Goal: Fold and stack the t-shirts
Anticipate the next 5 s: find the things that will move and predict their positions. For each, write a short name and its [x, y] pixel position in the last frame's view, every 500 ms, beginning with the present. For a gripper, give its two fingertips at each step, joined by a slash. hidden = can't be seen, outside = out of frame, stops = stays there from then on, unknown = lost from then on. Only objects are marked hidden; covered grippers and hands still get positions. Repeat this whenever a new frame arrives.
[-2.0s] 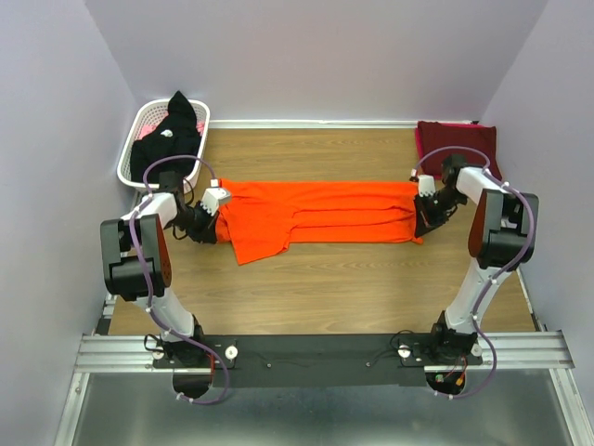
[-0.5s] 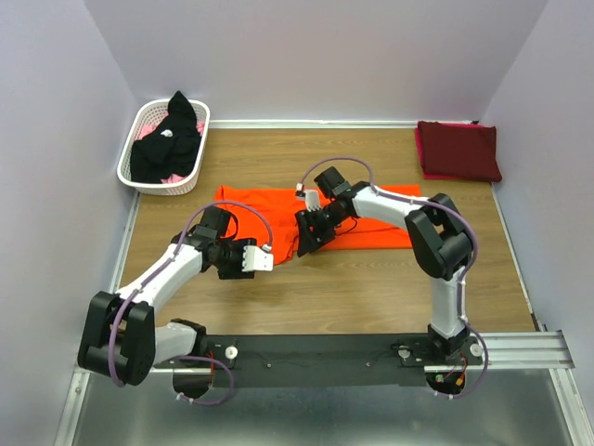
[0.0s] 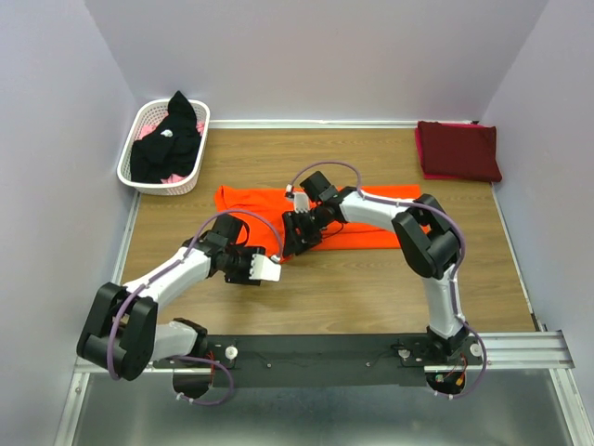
robot's left gripper: [252, 262]/[250, 278] [254, 262]/[254, 263] [257, 238]/[257, 238] [247, 202]/[247, 202] [247, 199]/[247, 199] [253, 189]/[253, 189] [255, 183]/[255, 183] [254, 190]/[254, 190] [254, 195]/[254, 195] [254, 184]/[254, 184] [254, 173]/[257, 181]
robot's right gripper: [284, 256]/[295, 254] [285, 256]/[287, 255] [283, 244]/[283, 244] [283, 205]/[283, 205] [282, 207]/[282, 207] [286, 209]/[286, 209] [289, 206]/[289, 206] [290, 208]/[290, 208] [290, 210]/[290, 210] [296, 213]/[300, 214] [301, 210]/[305, 211]

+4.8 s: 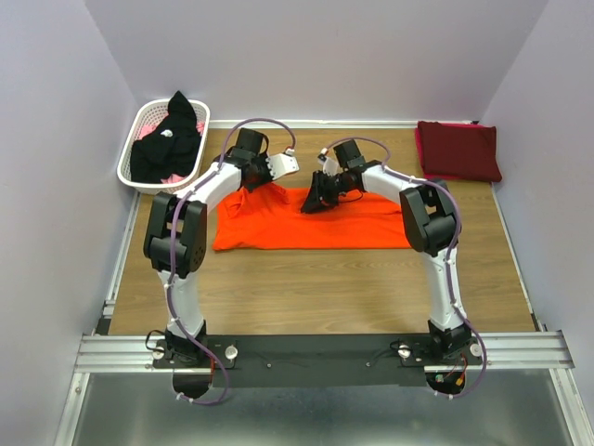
robot's left gripper: [257, 180]/[257, 182] [236, 170]/[242, 178] [247, 169]/[253, 176] [251, 180]/[256, 186] [255, 185]/[255, 185] [252, 184]/[252, 184] [273, 209]/[273, 209] [278, 224]/[279, 229] [271, 203]/[272, 204] [264, 223]/[264, 223] [261, 176]/[261, 176]
robot's right gripper: [301, 211]/[305, 213] [298, 203]/[302, 204] [286, 199]/[290, 200] [288, 204]/[291, 206] [288, 205]/[291, 207] [288, 205]/[291, 207] [297, 202]/[301, 204] [307, 187]/[311, 188] [332, 187]/[339, 188] [360, 206]/[368, 203] [358, 232]/[366, 228]

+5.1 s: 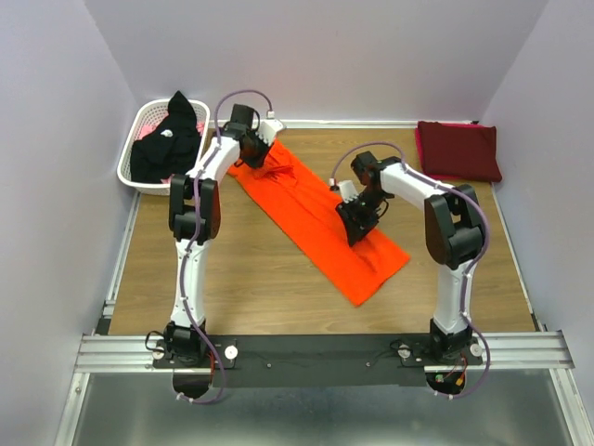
orange t-shirt: [317, 221] [308, 223] [310, 236] [311, 246] [311, 246] [311, 245] [314, 223] [315, 205] stops
robot's left gripper: [260, 164]/[262, 165] [257, 145]/[261, 148] [264, 173]/[267, 175] [296, 162]/[299, 164] [284, 154]/[288, 157] [285, 205]/[287, 206] [286, 185]/[287, 186] [282, 168]/[286, 169] [266, 115]/[285, 131] [264, 134]/[276, 166] [298, 266]/[291, 290]
robot's right gripper: [350, 244]/[358, 239] [349, 231]/[354, 229] [335, 277]/[338, 275] [328, 226]/[333, 225] [330, 192]/[334, 192] [330, 204]/[334, 205] [328, 180]/[331, 180] [327, 164]/[334, 164] [328, 140]/[349, 132] [344, 170]/[358, 145] [354, 281]/[351, 259]

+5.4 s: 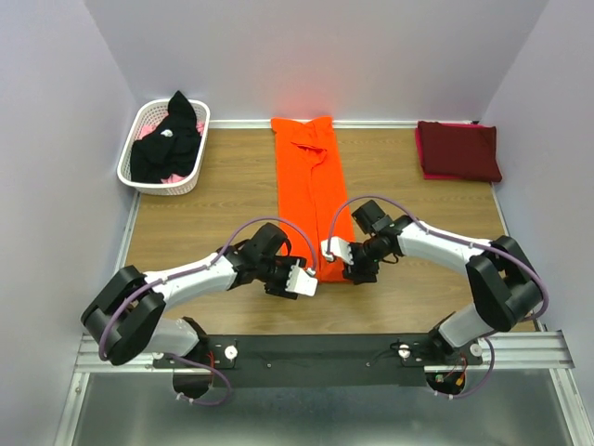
orange t-shirt: [315, 203] [315, 203] [314, 201] [313, 196] [312, 191] [311, 185] [310, 179] stops
robot's left gripper: [299, 273]/[294, 291] [296, 279]/[295, 284] [296, 280]/[296, 280] [292, 282]/[292, 282] [287, 243]/[287, 243] [285, 209]/[285, 209] [284, 182]/[284, 182] [282, 177]/[282, 177] [282, 175]/[282, 175] [277, 147]/[278, 158] [279, 151]/[284, 159]
robot's right gripper: [354, 283]/[351, 266] [349, 279]/[347, 268] [346, 273]/[346, 273] [350, 281]/[350, 281] [345, 250]/[345, 250] [340, 212]/[340, 212] [338, 187]/[338, 187] [335, 180]/[335, 180] [334, 179]/[334, 179] [332, 159]/[336, 146] [328, 172]/[337, 161]

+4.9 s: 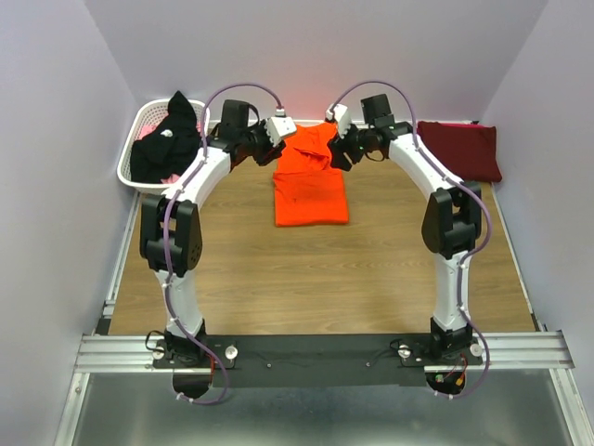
orange t-shirt: [309, 175] [309, 175] [309, 175] [309, 179] [316, 200] [323, 211] stops
robot's left gripper: [276, 145]/[281, 155] [284, 158]/[290, 164] [292, 151]/[297, 155] [287, 160]/[292, 165] [273, 190]/[278, 196] [290, 238]/[294, 243] [296, 240]/[300, 243] stops
robot's right gripper: [331, 166]/[340, 153] [321, 191]/[326, 188] [320, 204]/[325, 202] [317, 211]/[321, 209] [334, 244]/[337, 239] [315, 191]/[320, 188] [308, 199]/[314, 196] [307, 204]/[312, 201] [308, 190]/[313, 187] [307, 202]/[311, 200] [308, 208]/[313, 205]

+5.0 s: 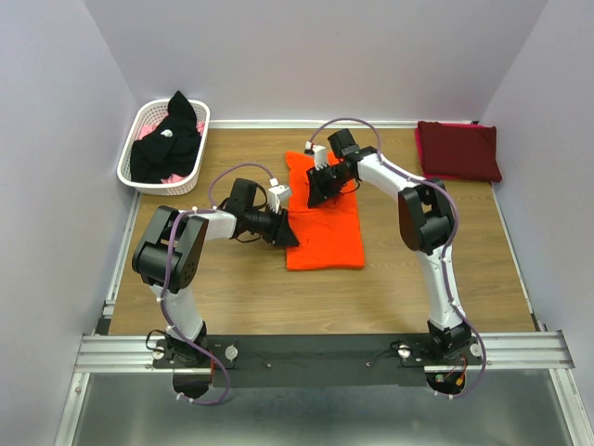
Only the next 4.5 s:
robot's left gripper: [295, 240]/[300, 243] [294, 239]/[299, 243] [294, 239]/[299, 243] [294, 238]/[298, 242] [300, 214]/[304, 218] [294, 209]/[298, 210] [293, 198]/[297, 202] [310, 234]/[316, 238] [300, 222]/[304, 223] [318, 247]/[322, 252]
robot's right gripper: [308, 207]/[312, 204] [309, 208]/[311, 207] [313, 210]/[313, 210] [316, 210]/[316, 210] [316, 211]/[316, 211] [315, 208]/[315, 208] [310, 183]/[323, 174] [311, 233]/[324, 233] [319, 218]/[326, 224] [325, 237]/[333, 248]

